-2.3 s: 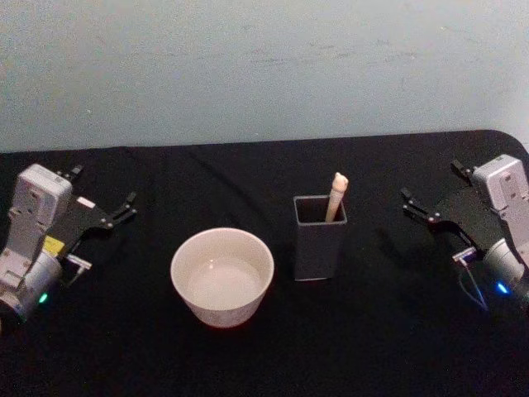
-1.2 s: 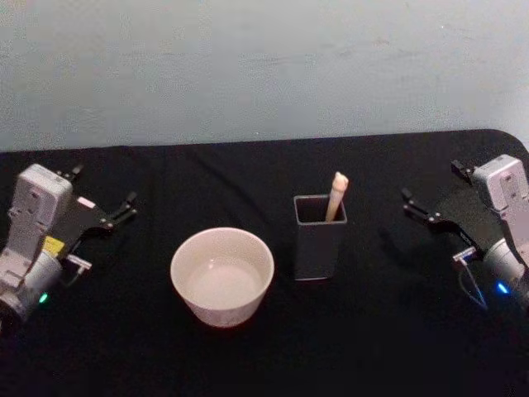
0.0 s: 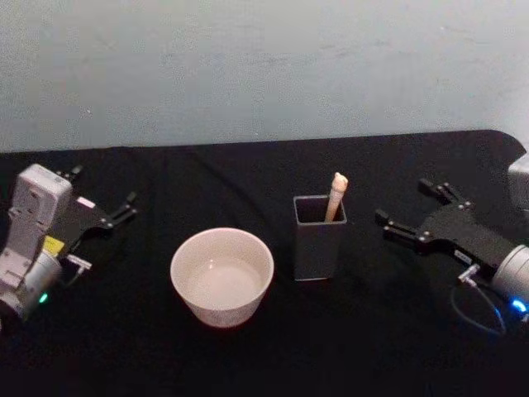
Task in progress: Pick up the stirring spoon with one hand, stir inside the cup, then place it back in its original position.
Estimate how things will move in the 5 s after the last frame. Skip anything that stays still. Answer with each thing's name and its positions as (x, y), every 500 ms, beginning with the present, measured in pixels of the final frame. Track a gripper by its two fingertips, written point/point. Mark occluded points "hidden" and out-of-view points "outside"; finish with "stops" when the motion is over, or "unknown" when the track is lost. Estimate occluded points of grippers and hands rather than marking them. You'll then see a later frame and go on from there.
metal spoon with cream handle: (328, 221) (328, 221) (328, 221) (328, 221) (328, 221) (328, 221) (331, 219) (334, 218) (333, 210) (330, 199) (339, 165)
robot's right gripper: (385, 212)/(426, 182) (350, 215)/(388, 185) (332, 199)/(370, 173) (324, 194)/(361, 169) (323, 193)/(360, 168) (325, 191)/(358, 169) (333, 185)/(350, 174) (339, 183)/(347, 177) (337, 183)/(345, 177) (334, 168)/(342, 163) (349, 127)/(359, 121)

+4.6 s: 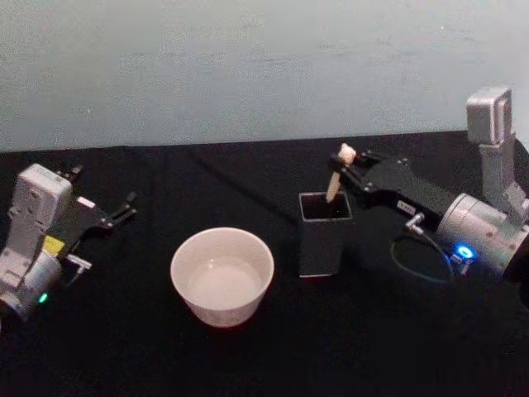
metal spoon with cream handle: (330, 197) (341, 157) (302, 151) (264, 189) (243, 236) (232, 257) (218, 261) (216, 246) (228, 242) (245, 251) (229, 272)
robot's right gripper: (336, 160)/(345, 155) (353, 115)/(362, 109) (332, 82)/(341, 77) (268, 144)/(276, 136) (242, 198)/(250, 189) (229, 223)/(235, 213) (212, 230)/(219, 219) (205, 217)/(212, 207) (229, 193)/(237, 185) (242, 213)/(249, 203) (225, 244)/(232, 233)

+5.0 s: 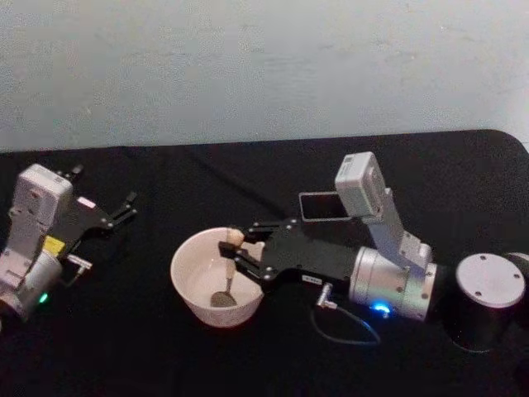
metal spoon with cream handle: (229, 272) (206, 259) (216, 235) (244, 242) (236, 262) (223, 265) (220, 254) (225, 261) (229, 263) (228, 248) (227, 233)
robot's right gripper: (225, 244)/(232, 233) (197, 230)/(204, 219) (204, 200)/(212, 190) (238, 208)/(246, 198) (232, 247)/(238, 236) (208, 240)/(215, 229) (216, 209)/(223, 199) (236, 209)/(243, 199) (211, 242)/(217, 230) (198, 219)/(205, 208) (214, 199)/(222, 190)

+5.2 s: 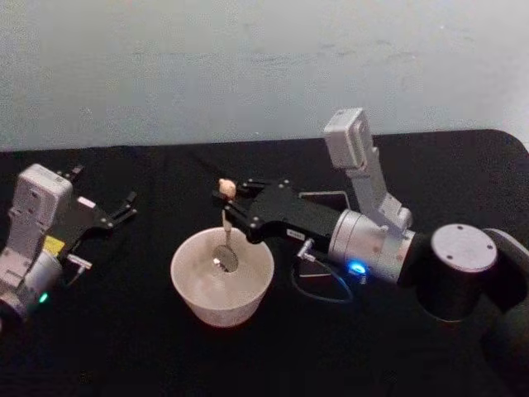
metal spoon with cream handle: (226, 227) (249, 200) (276, 174) (317, 153) (339, 154) (340, 169) (332, 189) (328, 205) (328, 211) (332, 214) (333, 215)
robot's right gripper: (219, 194)/(227, 186) (237, 171)/(245, 163) (279, 129)/(288, 123) (328, 107)/(337, 102) (350, 113)/(359, 107) (348, 129)/(357, 123) (335, 151)/(344, 146) (331, 168)/(339, 163) (330, 174)/(338, 170) (336, 177)/(344, 173) (337, 178)/(346, 174)

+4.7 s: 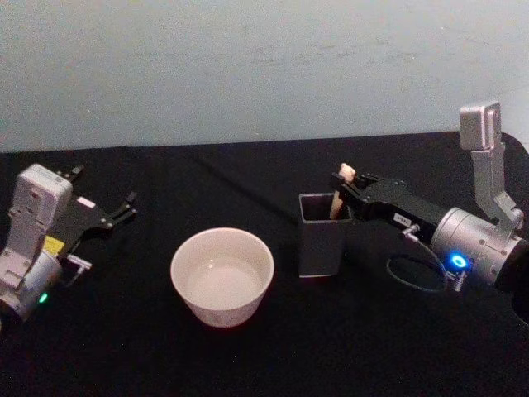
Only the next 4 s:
robot's right gripper: (337, 178)/(346, 174) (337, 178)/(345, 174) (332, 178)/(348, 171) (323, 182)/(356, 167) (355, 119)/(403, 101) (373, 167)/(422, 146) (368, 200)/(414, 181) stops

